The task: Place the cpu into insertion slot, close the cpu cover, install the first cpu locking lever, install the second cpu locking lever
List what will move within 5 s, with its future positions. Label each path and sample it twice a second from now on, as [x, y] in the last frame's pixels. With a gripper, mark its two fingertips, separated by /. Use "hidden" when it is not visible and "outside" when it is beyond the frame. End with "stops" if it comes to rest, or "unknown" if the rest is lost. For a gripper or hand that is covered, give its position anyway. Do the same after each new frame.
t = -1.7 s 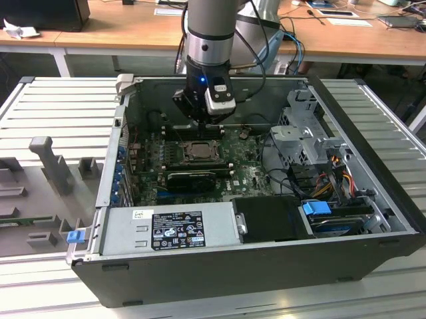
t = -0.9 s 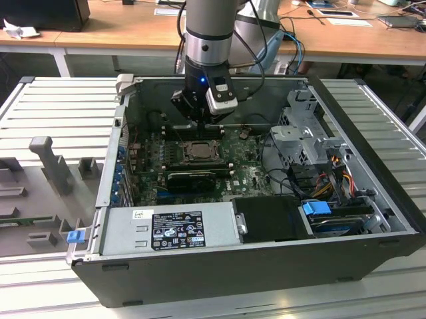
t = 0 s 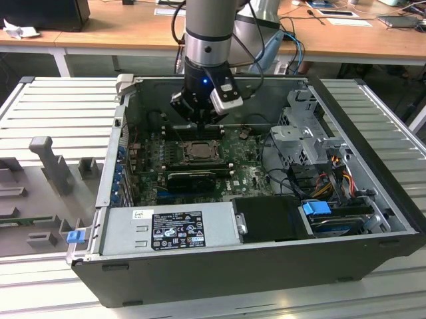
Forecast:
gripper: [200, 136]/[200, 136] [201, 136]/[201, 136] [201, 135]/[201, 135] [200, 135]/[200, 135] [192, 135]/[192, 135] [186, 135]/[186, 135] [179, 135]/[179, 135] [172, 135]/[172, 135] [167, 133]/[166, 133] [165, 132]/[165, 132] [165, 129]/[165, 129]

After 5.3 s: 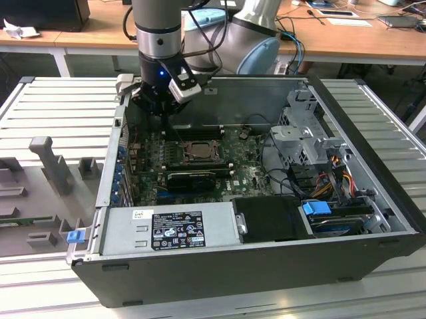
first metal CPU locking lever: [178, 136] [180, 135] [187, 135] [195, 135] stops
gripper: [165, 128]/[165, 128] [171, 128]/[170, 128] [179, 127]/[179, 127] [184, 127]/[184, 127] [187, 127]/[186, 128] [188, 128]/[187, 128] [188, 126]/[188, 127] [189, 129]/[189, 129] [190, 130]/[190, 130] stops

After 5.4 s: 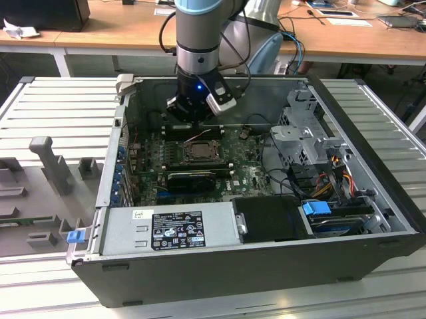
gripper: [194, 133]/[194, 133] [196, 134]/[195, 134] [196, 133]/[196, 134] [197, 133]/[197, 133] [202, 134]/[201, 134] [204, 135]/[204, 135] [205, 136]/[205, 136] stops

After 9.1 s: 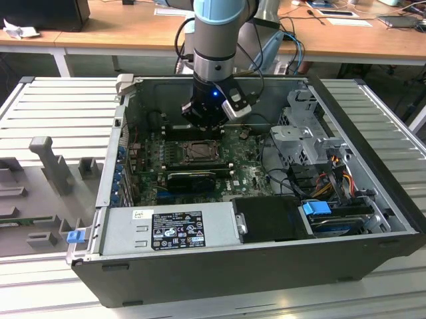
gripper: [207, 138]/[207, 138] [208, 138]/[207, 138] [208, 139]/[208, 139] [208, 141]/[208, 141] [208, 142]/[208, 142] [209, 139]/[208, 139] [209, 142]/[209, 142] [209, 142]/[209, 142] [210, 141]/[209, 141] [210, 145]/[210, 145] [211, 147]/[211, 147]

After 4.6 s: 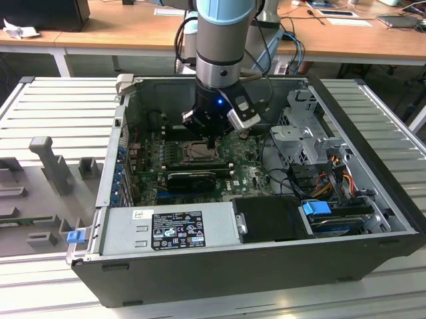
gripper: [211, 147]/[210, 147] [211, 147]/[211, 147] [212, 151]/[211, 151] [210, 154]/[210, 154] [204, 156]/[204, 156] [200, 156]/[200, 156] [199, 157]/[198, 157] [195, 160]/[195, 160] [193, 163]/[192, 163] [189, 163]/[188, 163] [185, 164]/[184, 164]

